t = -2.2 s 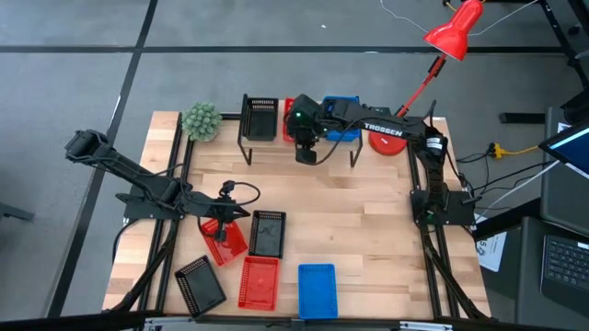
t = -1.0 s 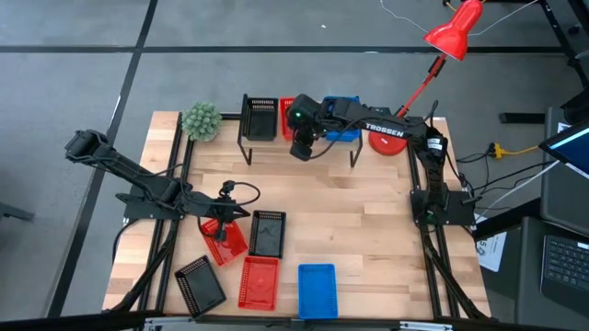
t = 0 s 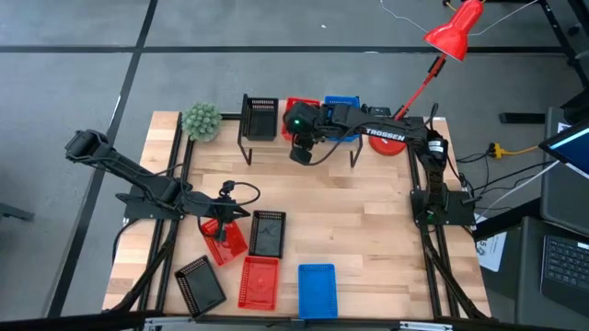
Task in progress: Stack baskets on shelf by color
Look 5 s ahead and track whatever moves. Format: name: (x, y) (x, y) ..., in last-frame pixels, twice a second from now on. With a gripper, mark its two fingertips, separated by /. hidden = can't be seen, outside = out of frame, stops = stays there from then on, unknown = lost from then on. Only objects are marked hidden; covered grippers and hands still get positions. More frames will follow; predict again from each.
robot's right gripper: (297, 140)/(300, 135) (298, 143)/(299, 137) (299, 142)/(299, 137) (299, 142)/(298, 137) (300, 142)/(299, 136) (298, 141)/(297, 136) (297, 137)/(297, 131) (308, 151)/(308, 145) (312, 146)/(312, 140) (315, 180)/(315, 175) (312, 219)/(311, 213)

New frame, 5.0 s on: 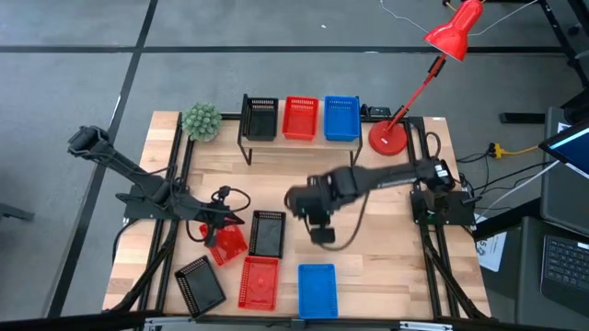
blue plastic basket: (318, 291) (318, 291) (318, 291) (318, 291) (318, 291) (318, 291) (318, 291) (320, 283) (322, 276) (329, 231) (342, 129)
red plastic basket: (223, 240) (223, 239) (225, 239) (228, 236) (235, 229) stops
red plastic basket: (259, 282) (259, 282) (259, 282) (263, 282) (272, 282) stops
robot's left gripper: (245, 223)/(245, 223) (236, 244)/(236, 244) (225, 245)/(225, 245) (243, 235)/(243, 235) (251, 231)/(251, 231) (235, 258)/(235, 258) (233, 260)/(233, 260) (233, 260)/(233, 260) (233, 260)/(233, 260) (236, 255)/(236, 255) (246, 240)/(246, 240)
robot's right gripper: (312, 219)/(311, 213) (292, 261)/(292, 255) (261, 282)/(261, 275) (278, 274)/(278, 268) (293, 252)/(294, 246) (305, 295)/(306, 289) (317, 315)/(318, 308) (321, 324)/(322, 317) (325, 315)/(326, 310) (328, 268)/(328, 268) (335, 151)/(335, 151)

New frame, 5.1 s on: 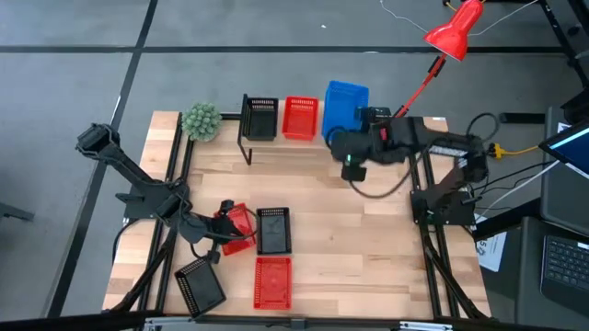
robot's left gripper: (247, 237)/(247, 237) (252, 227)/(252, 227) (254, 221)/(254, 221) (254, 221)/(254, 221) (254, 221)/(254, 221) (254, 222)/(254, 222) (254, 222)/(254, 222) (251, 233)/(251, 233) (245, 246)/(245, 246) stops
robot's right gripper: (344, 141)/(344, 141) (351, 129)/(351, 129) (349, 130)/(349, 130) (349, 133)/(349, 130) (346, 134)/(347, 127) (349, 172)/(351, 166) (330, 225)/(332, 218) (301, 266)/(300, 258) (291, 261)/(291, 253) (292, 257)/(293, 249) (294, 256)/(294, 248)

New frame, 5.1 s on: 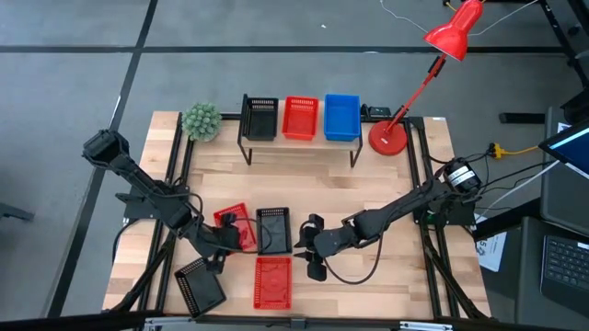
red plastic basket: (235, 229) (235, 228) (236, 226) (247, 211) (277, 156) (300, 110) (300, 109) (299, 116) stops
robot's left gripper: (243, 251)/(243, 251) (243, 249)/(242, 255) (241, 248)/(240, 254) (243, 244)/(243, 244) (280, 167)/(280, 167) (301, 131)/(301, 131) (298, 125)/(298, 125) (296, 125)/(296, 129) (299, 129)/(299, 134) (258, 209)/(257, 214) (223, 281)/(224, 286)
robot's right gripper: (294, 256)/(295, 248) (296, 256)/(297, 248) (297, 257)/(298, 249) (303, 258)/(304, 250) (322, 231)/(327, 225) (335, 229)/(340, 224) (336, 231)/(340, 226) (335, 233)/(339, 228) (334, 237)/(339, 232) (326, 250)/(329, 244) (329, 266)/(332, 259)

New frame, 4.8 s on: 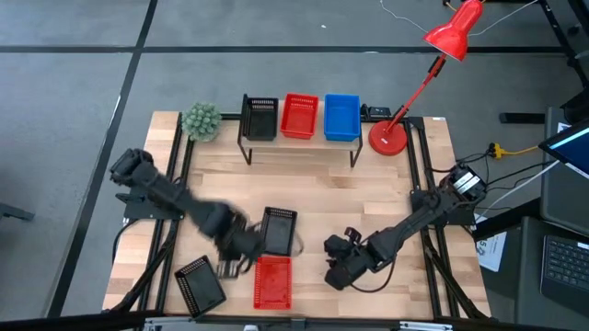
black plastic basket: (277, 231) (277, 231) (283, 227) (299, 216) stops
black plastic basket: (200, 286) (204, 283) (225, 265) (261, 234) (268, 227) stops
robot's left gripper: (235, 252)/(235, 258) (218, 288)/(220, 293) (244, 261)/(245, 266) (283, 232)/(283, 237) (258, 228)/(258, 234) (260, 248)/(259, 254) stops
robot's right gripper: (327, 261)/(330, 254) (331, 268)/(333, 261) (332, 271)/(334, 263) (333, 272)/(335, 265) (318, 270)/(318, 261) (316, 249)/(317, 241) (318, 247)/(319, 240) stops

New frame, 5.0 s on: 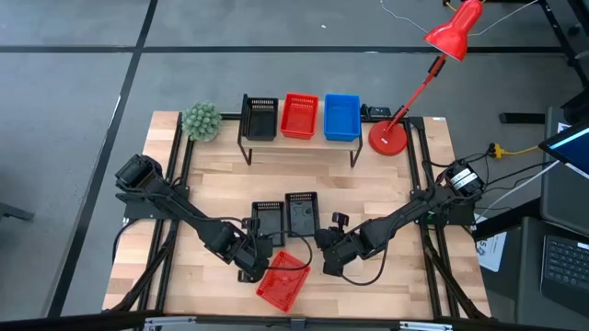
black plastic basket: (269, 223) (269, 223) (268, 222) (261, 196) (248, 148) (254, 107) (259, 112) stops
robot's left gripper: (263, 248)/(263, 253) (264, 247)/(263, 252) (265, 244)/(265, 249) (266, 238)/(266, 239) (246, 176)/(246, 176) (252, 124)/(252, 124) (255, 129)/(255, 129) (255, 127)/(255, 128) (258, 127)/(257, 133) (258, 118)/(258, 124) (265, 123)/(265, 128)
robot's right gripper: (321, 247)/(322, 240) (321, 247)/(322, 240) (321, 247)/(322, 240) (321, 247)/(322, 240) (321, 247)/(322, 240) (319, 242)/(322, 235) (330, 242)/(334, 236) stops

